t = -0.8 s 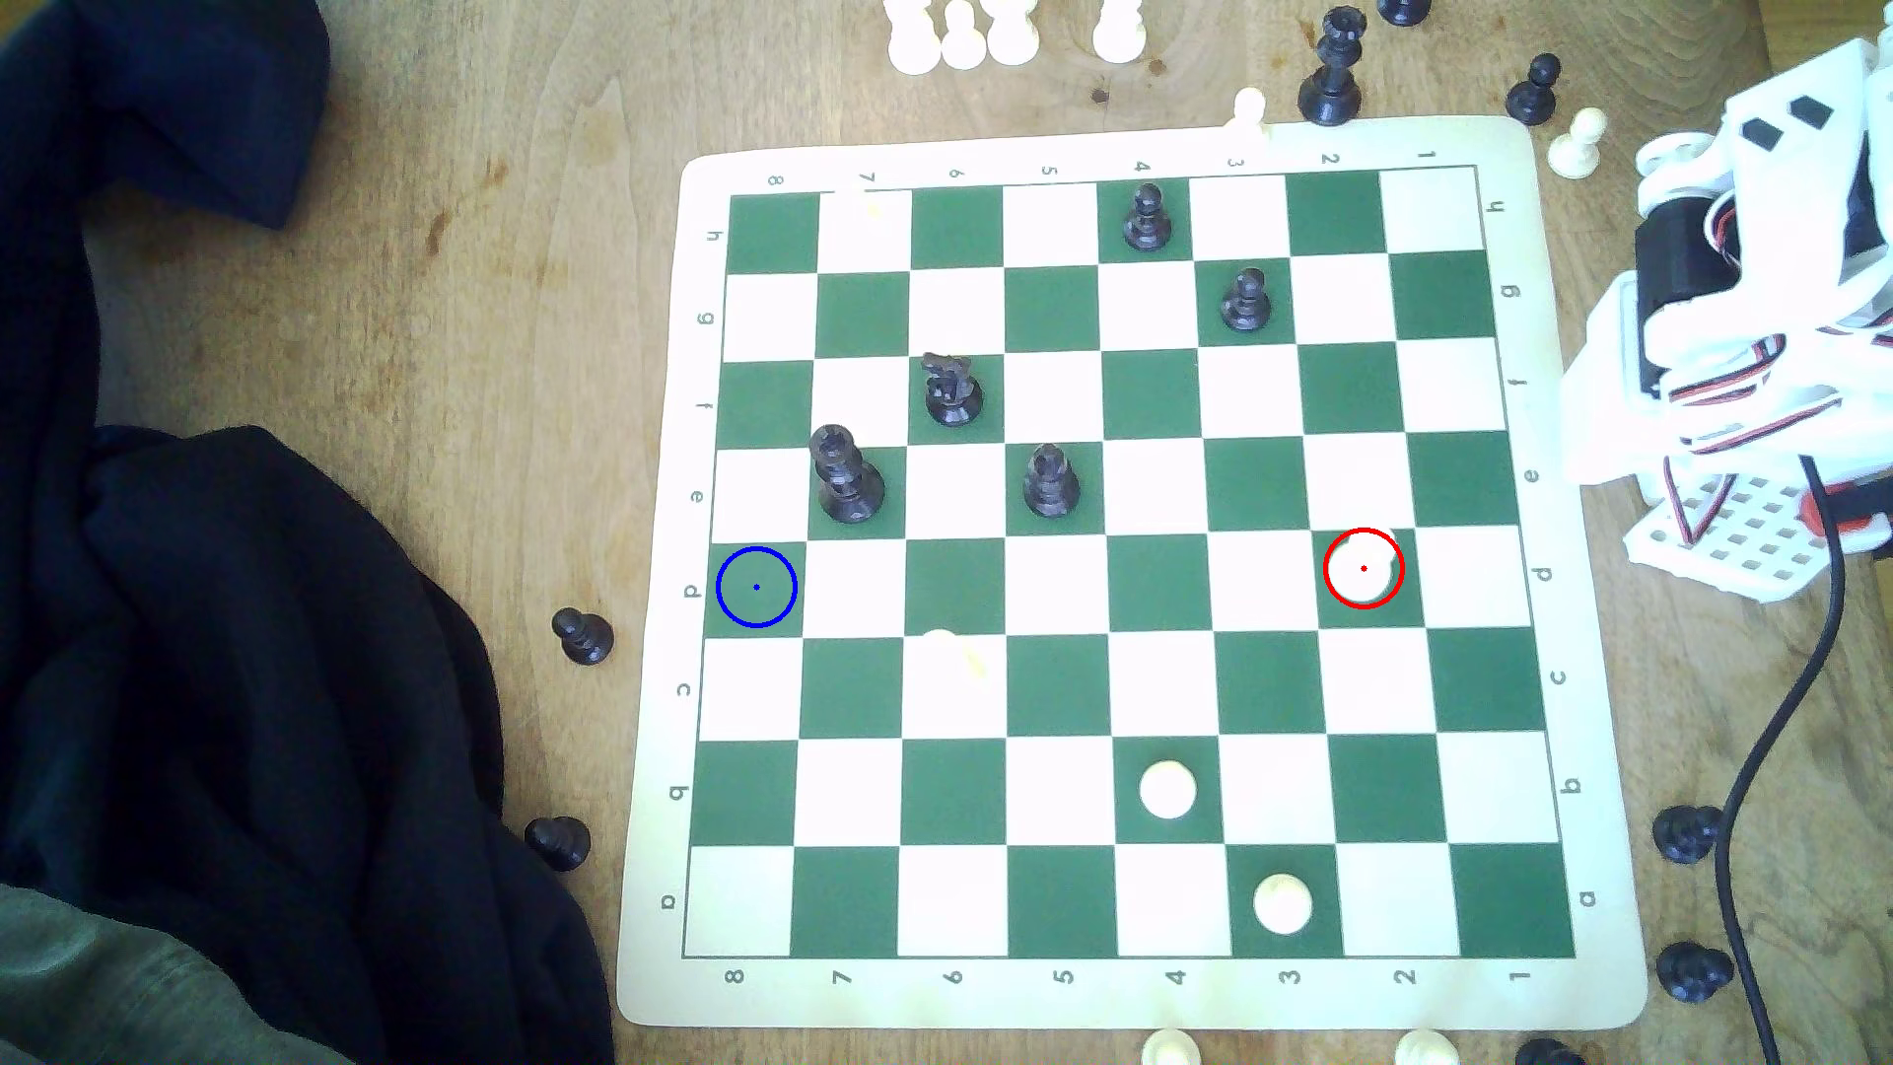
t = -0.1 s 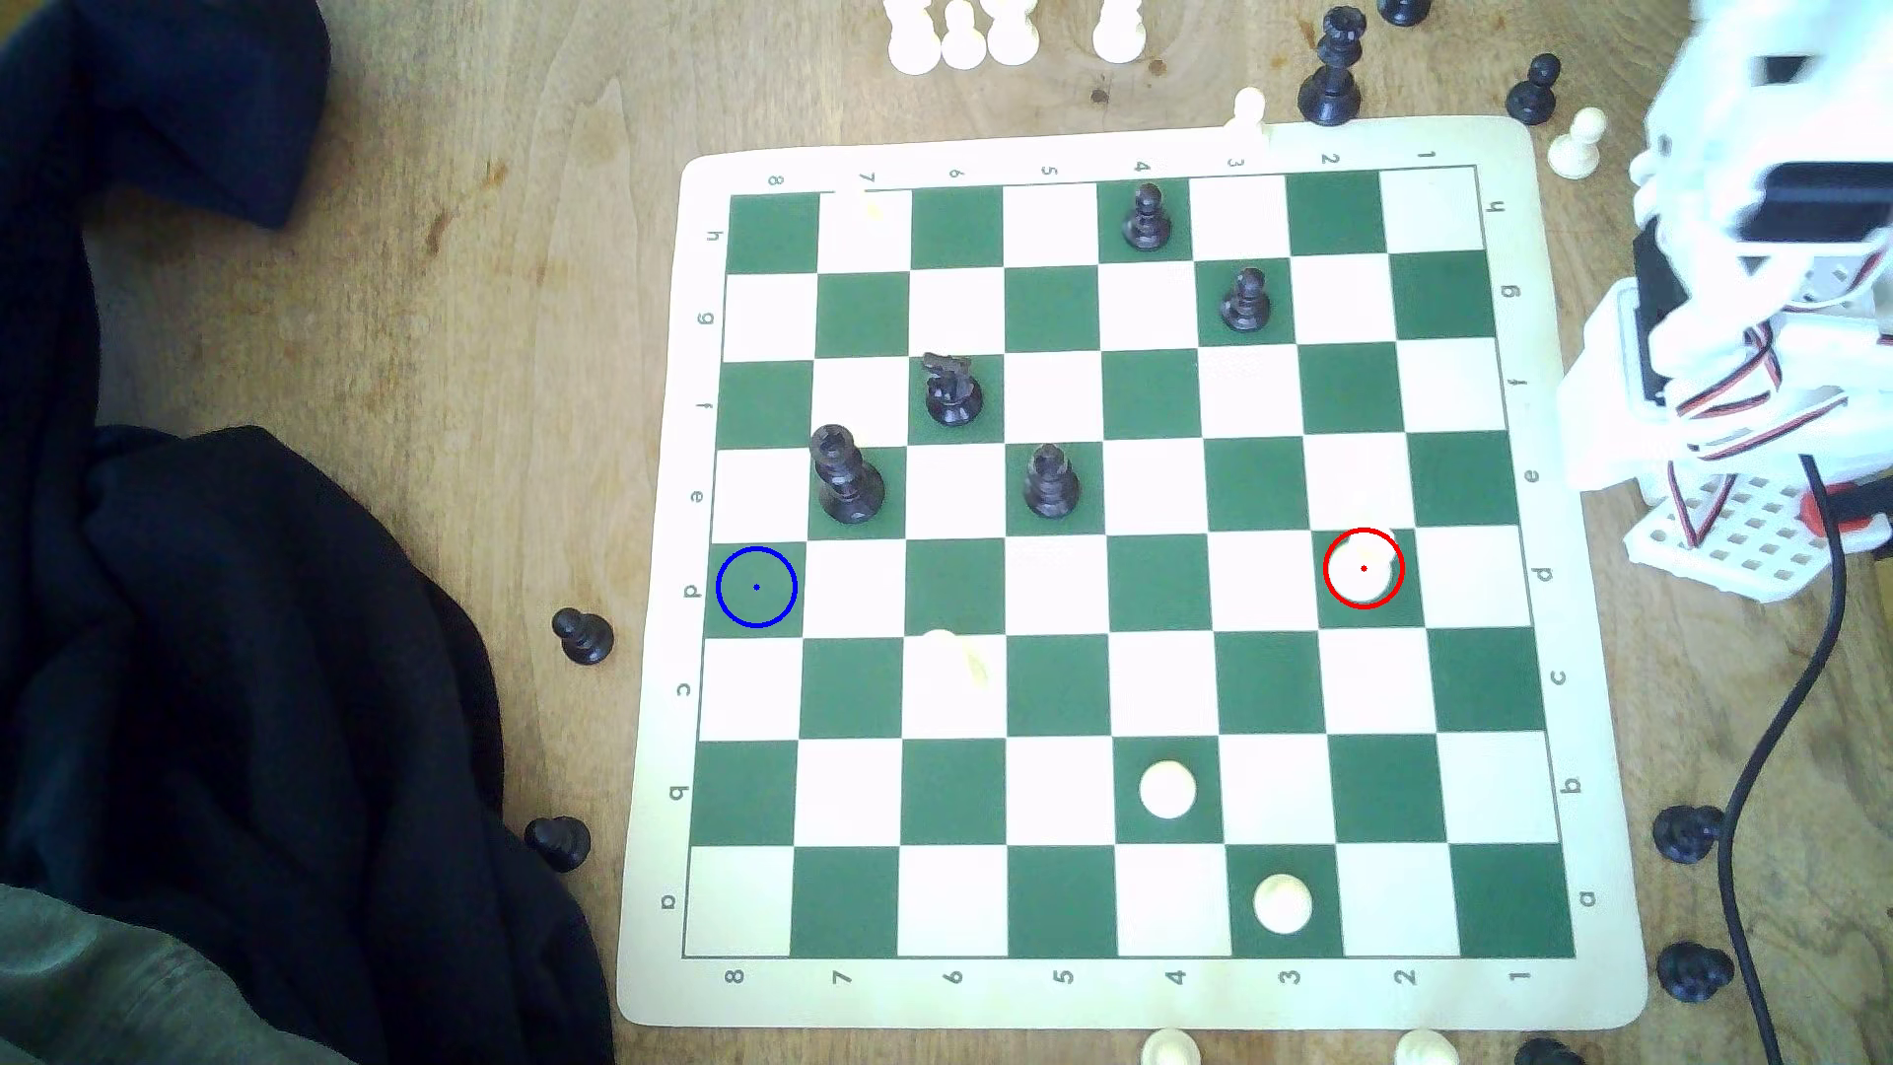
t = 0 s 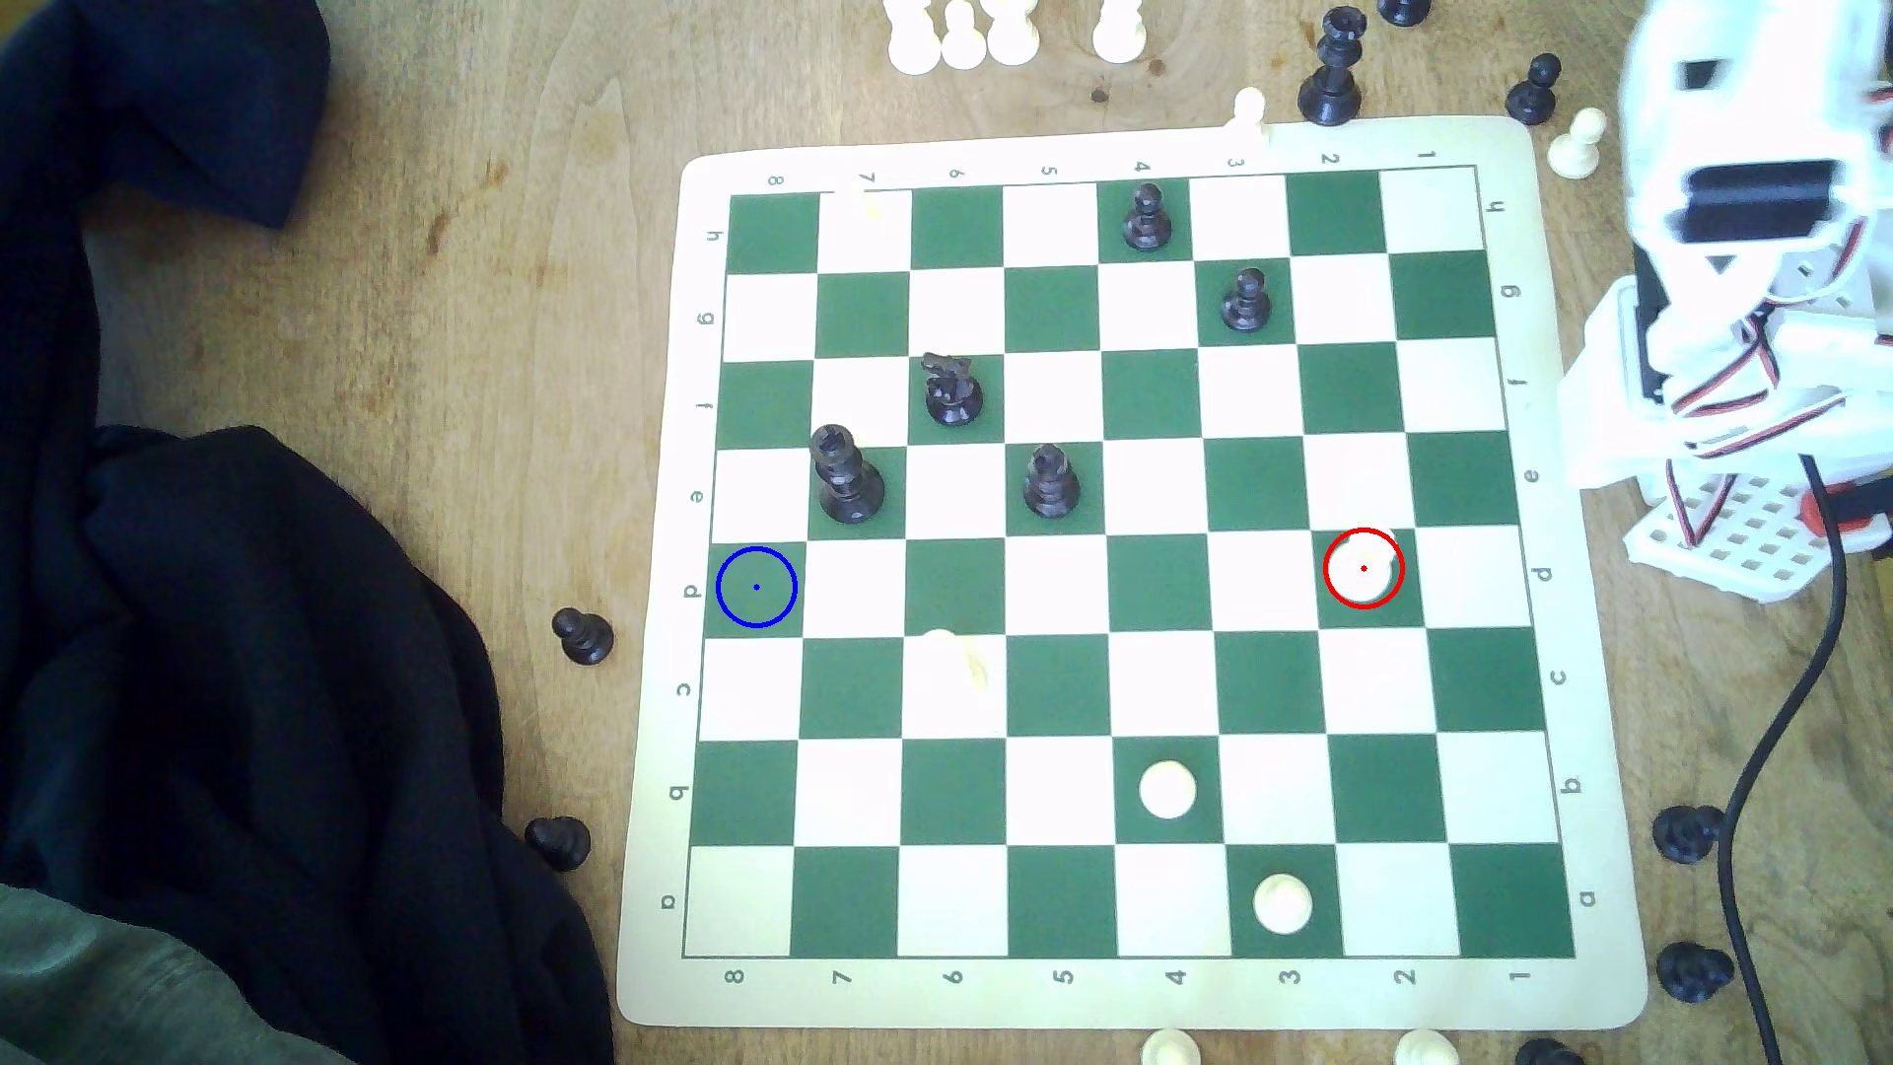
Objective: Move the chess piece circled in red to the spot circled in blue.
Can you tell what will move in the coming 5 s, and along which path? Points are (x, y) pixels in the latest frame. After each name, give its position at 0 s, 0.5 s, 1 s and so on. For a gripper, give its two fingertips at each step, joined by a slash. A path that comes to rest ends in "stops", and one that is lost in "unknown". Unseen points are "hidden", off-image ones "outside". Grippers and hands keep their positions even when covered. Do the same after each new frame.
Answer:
white chess piece: (1361, 565) (1361, 565) (1361, 565) (1361, 565) (1361, 565) (1361, 565) (1361, 565) (1361, 564) (1361, 560) (1278, 530) (1154, 494)
gripper: outside (1179, 29)/(1170, 43) (1278, 341)/(1327, 372) (1364, 485)/(1426, 477) (1364, 526)/(1421, 508) (1361, 548)/(1414, 530) (1366, 562)/(1398, 549) (1346, 558)/(1377, 548) (1333, 566)/(1356, 559) (1298, 538)/(1314, 534) (1002, 528)/(1021, 526)

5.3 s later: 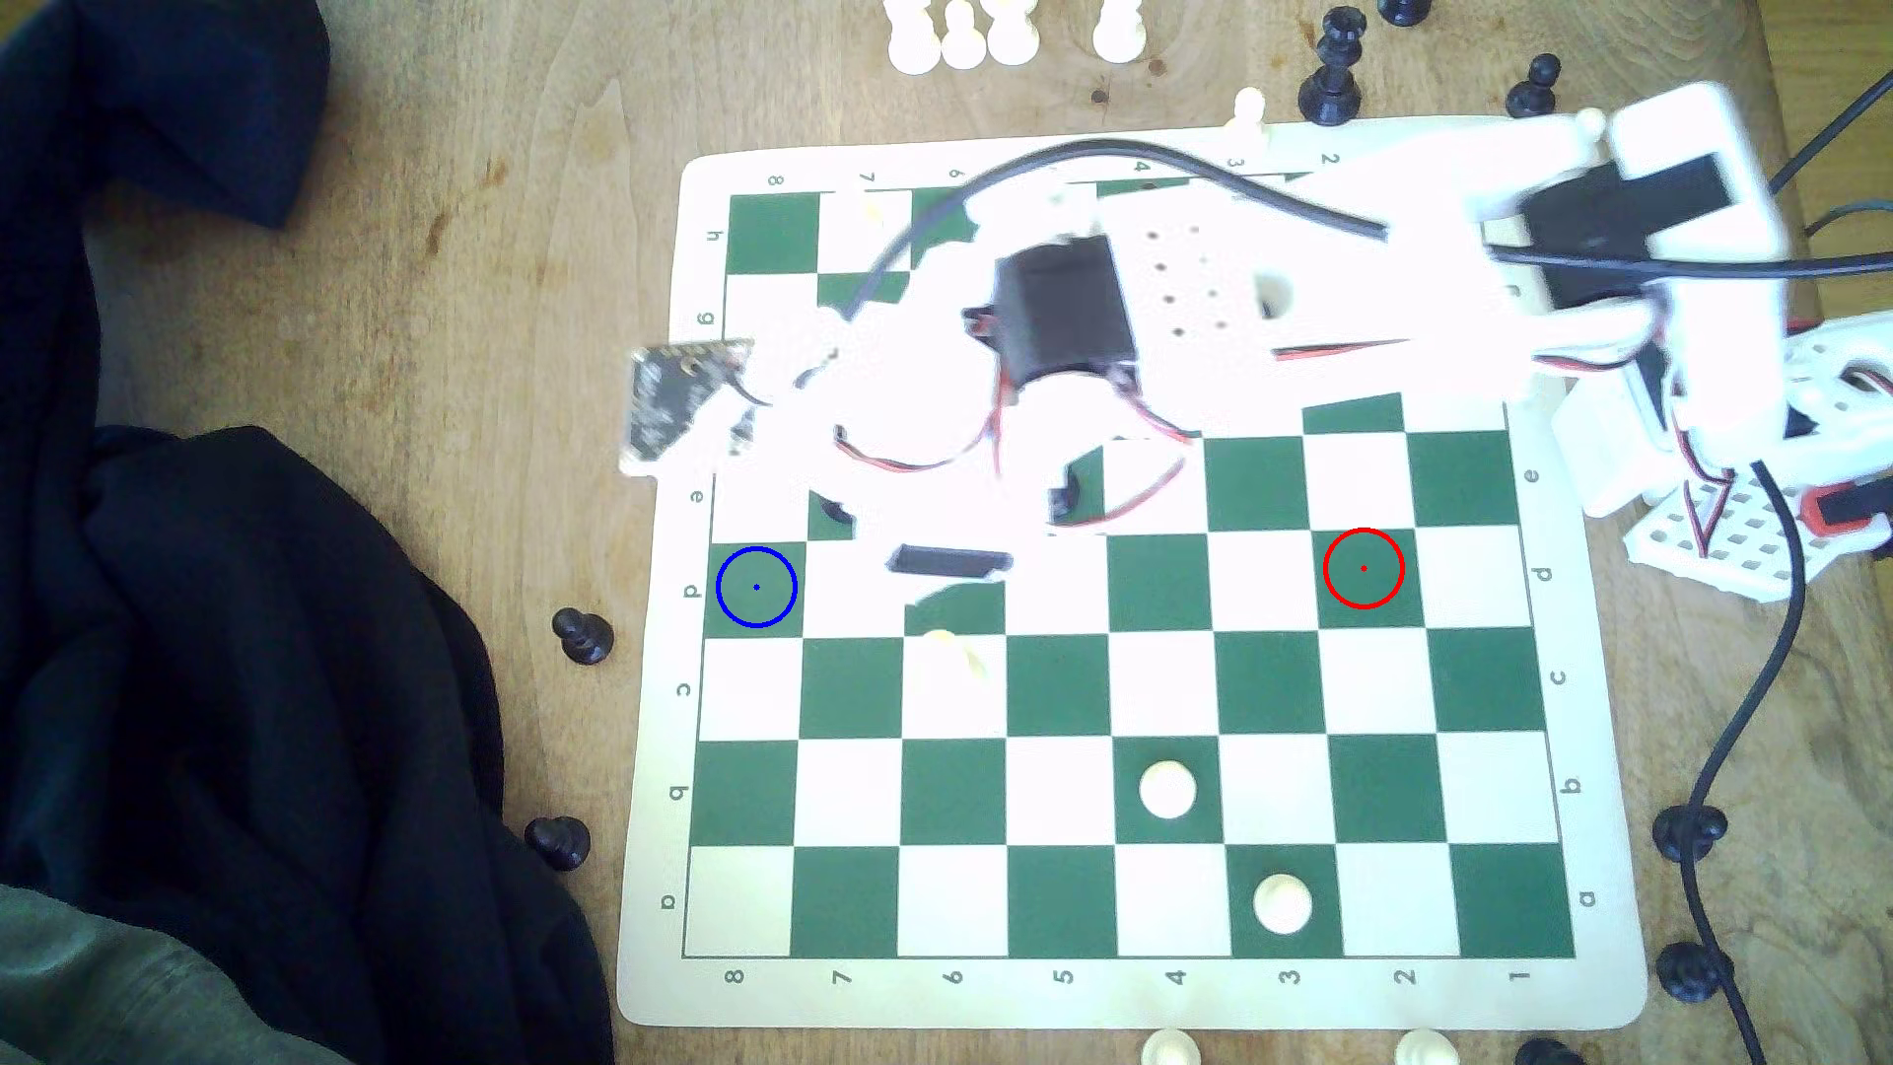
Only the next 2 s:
gripper: (858, 569)/(877, 567) (747, 557)/(766, 557) (728, 558)/(746, 557) (725, 583)/(742, 582) (737, 589)/(781, 586)

